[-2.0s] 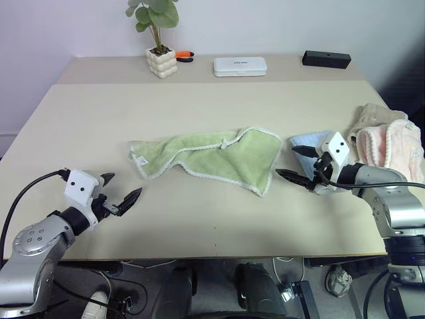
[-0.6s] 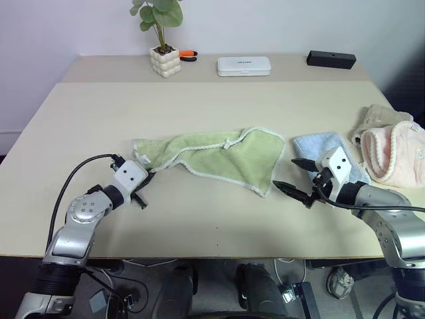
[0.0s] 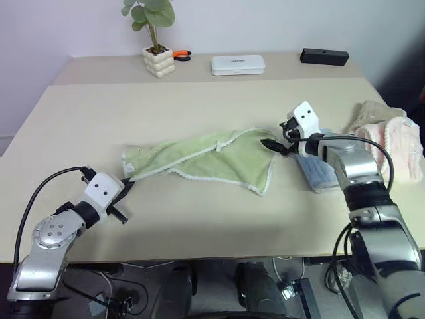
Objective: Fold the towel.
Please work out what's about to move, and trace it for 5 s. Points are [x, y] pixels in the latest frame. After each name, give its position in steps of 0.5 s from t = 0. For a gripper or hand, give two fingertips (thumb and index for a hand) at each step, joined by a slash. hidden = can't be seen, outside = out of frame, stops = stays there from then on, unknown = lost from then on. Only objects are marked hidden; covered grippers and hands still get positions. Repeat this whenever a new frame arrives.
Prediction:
green towel: [210, 159] [206, 160] [189, 99] [181, 137] [187, 170] [188, 114] [182, 101] [186, 170] [189, 165] [188, 162] [187, 161]
left gripper: [135, 181]/[131, 179] [133, 188]/[129, 185] [86, 73]/[82, 71] [73, 135]/[69, 132] [86, 174]/[82, 171] [73, 86]/[69, 83] [51, 80]/[46, 77] [75, 183]/[71, 180] [106, 152]/[102, 150] [106, 153]/[102, 150] [84, 144]/[68, 140]
right gripper: [260, 140]/[280, 124] [264, 138]/[273, 134] [285, 62]/[287, 58] [278, 135]/[280, 131] [278, 170]/[281, 165] [294, 85]/[296, 80] [293, 87]/[297, 82] [282, 185]/[285, 179] [271, 155]/[274, 151] [268, 146]/[271, 142] [288, 155]/[303, 131]
human hand: outside [422, 99]/[418, 100] outside [414, 86]/[408, 90] [419, 92]/[415, 95] outside outside [412, 93]/[407, 97] stops

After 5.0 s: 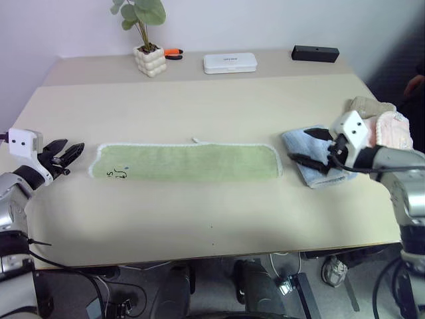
green towel: [187, 161] [187, 162] [186, 162] [212, 163] [201, 166] [195, 167] [191, 167] [191, 167] [191, 167] [191, 166] [154, 154]
left gripper: [84, 144]/[68, 140] [206, 191]/[196, 175] [224, 201]/[215, 183] [216, 207]/[207, 191] [205, 191]/[194, 178] [198, 195]/[186, 183] [197, 194]/[184, 182] [180, 193]/[166, 186] [154, 165]/[147, 174] [139, 161]/[137, 166] [104, 121]/[104, 126]
right gripper: [288, 155]/[303, 131] [264, 180]/[281, 177] [264, 164]/[266, 167] [297, 156]/[299, 159] [222, 169]/[228, 166] [209, 176]/[217, 162] [219, 160]/[222, 154] [215, 166]/[218, 162] [203, 188]/[208, 159] [202, 201]/[207, 166] [218, 203]/[225, 170]
human hand: [411, 91]/[405, 94] [412, 93]/[406, 97] [411, 92]/[405, 96] [411, 92]/[405, 96] [414, 92]/[409, 95] [415, 93]/[410, 96] [413, 93]/[408, 96] [413, 92]/[408, 96] [412, 93]/[407, 96] [414, 93]/[409, 96] [419, 100]/[414, 103]

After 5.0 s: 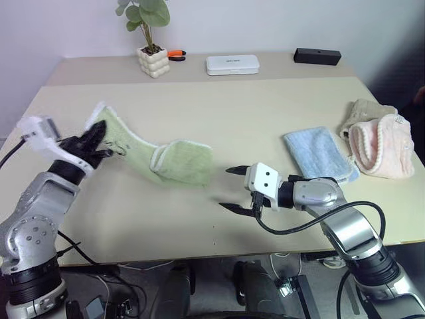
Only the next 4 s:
green towel: [154, 154] [184, 163] [180, 164] [182, 164] [182, 165] [183, 163] [194, 165] [118, 162] [41, 160]
left gripper: [104, 121]/[104, 126] [207, 173]/[204, 171] [192, 167]/[176, 156] [164, 144]/[157, 142] [177, 161]/[171, 159] [159, 165]/[141, 167] [181, 168]/[177, 168] [109, 166]/[108, 167] [37, 163]/[39, 167]
right gripper: [218, 203]/[225, 170] [220, 202]/[228, 171] [219, 191]/[230, 163] [198, 152]/[200, 149] [195, 167]/[198, 164] [205, 185]/[214, 153] [206, 200]/[214, 165] stops

